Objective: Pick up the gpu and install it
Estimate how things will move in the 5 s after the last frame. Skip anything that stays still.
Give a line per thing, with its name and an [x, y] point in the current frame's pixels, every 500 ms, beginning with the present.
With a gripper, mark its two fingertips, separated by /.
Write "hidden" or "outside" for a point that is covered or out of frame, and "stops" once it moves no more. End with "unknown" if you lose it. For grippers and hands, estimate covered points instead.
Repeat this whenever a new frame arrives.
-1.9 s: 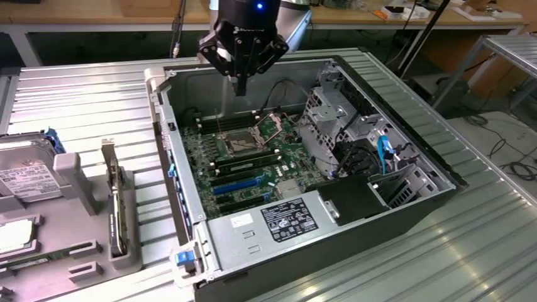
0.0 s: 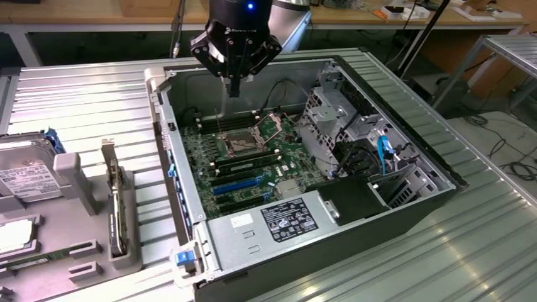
gripper: [233, 92]/[232, 92] [231, 93]/[231, 93] [230, 93]/[230, 93] [228, 93]/[228, 93] [226, 93]/[225, 94] [223, 94]/[223, 94] [221, 94]/[221, 94] [219, 94]/[219, 94] [217, 95]/[217, 95] [215, 95]/[215, 95] [211, 96]/[211, 96]

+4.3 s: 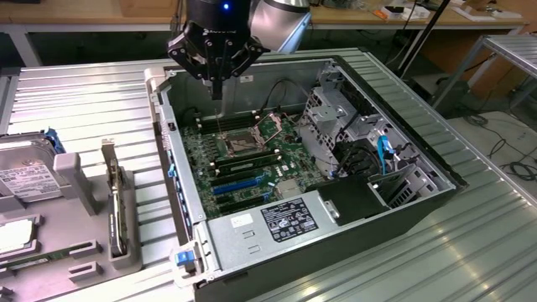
gripper: [216, 95]/[215, 95] [213, 96]/[213, 96] [209, 96]/[208, 96] [206, 97]/[205, 97] [202, 98]/[202, 98] [201, 100]/[200, 100] [199, 101]/[199, 101] [198, 103]/[197, 103] [196, 105]/[196, 105] [194, 107]/[194, 107] [191, 108]/[191, 108]

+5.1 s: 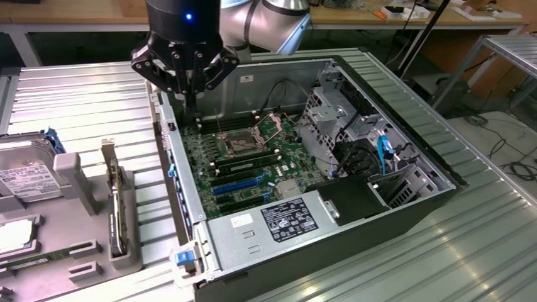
gripper: [191, 108]/[191, 108] [188, 110]/[188, 110] [185, 111]/[184, 111] [181, 113]/[181, 113] [178, 115]/[178, 115] [177, 119]/[177, 119] [175, 122]/[175, 122] [170, 124]/[169, 124] [164, 128]/[164, 128] [162, 133]/[162, 133] [152, 137]/[152, 137]

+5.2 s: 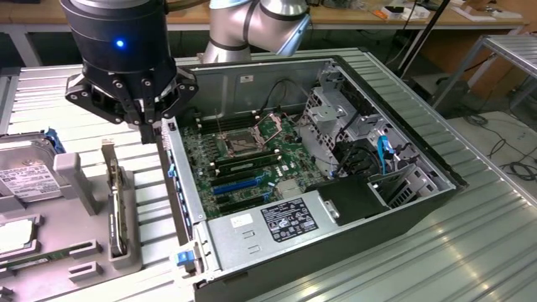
gripper: [149, 138]/[149, 138] [144, 144]/[144, 144] [133, 148]/[133, 148] [121, 151]/[120, 151] [113, 152]/[113, 152] [101, 154]/[101, 154] [92, 156]/[91, 156] [87, 157]/[87, 157] stops

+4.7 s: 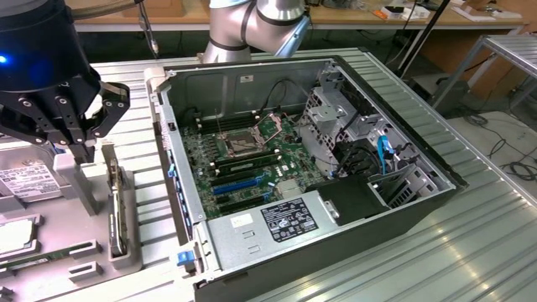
gripper: [87, 157]/[87, 157] [96, 155]/[78, 158] [100, 155]/[74, 158] [106, 153]/[67, 158] [108, 152]/[63, 158] [108, 152]/[63, 159] [109, 153]/[63, 159] [109, 153]/[64, 159] stops

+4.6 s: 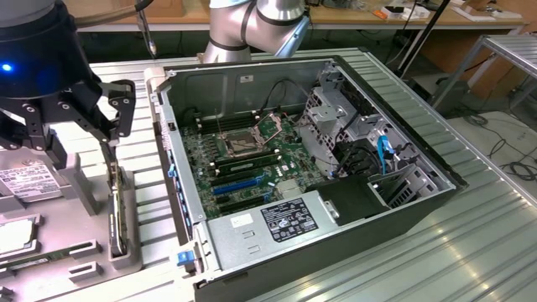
gripper: [110, 156]/[65, 162] [110, 157]/[66, 163] [111, 158]/[67, 165] [112, 160]/[68, 166] [113, 161]/[69, 167] [113, 162]/[70, 168] [114, 163]/[71, 170] [114, 164]/[72, 171] [115, 165]/[72, 172] stops

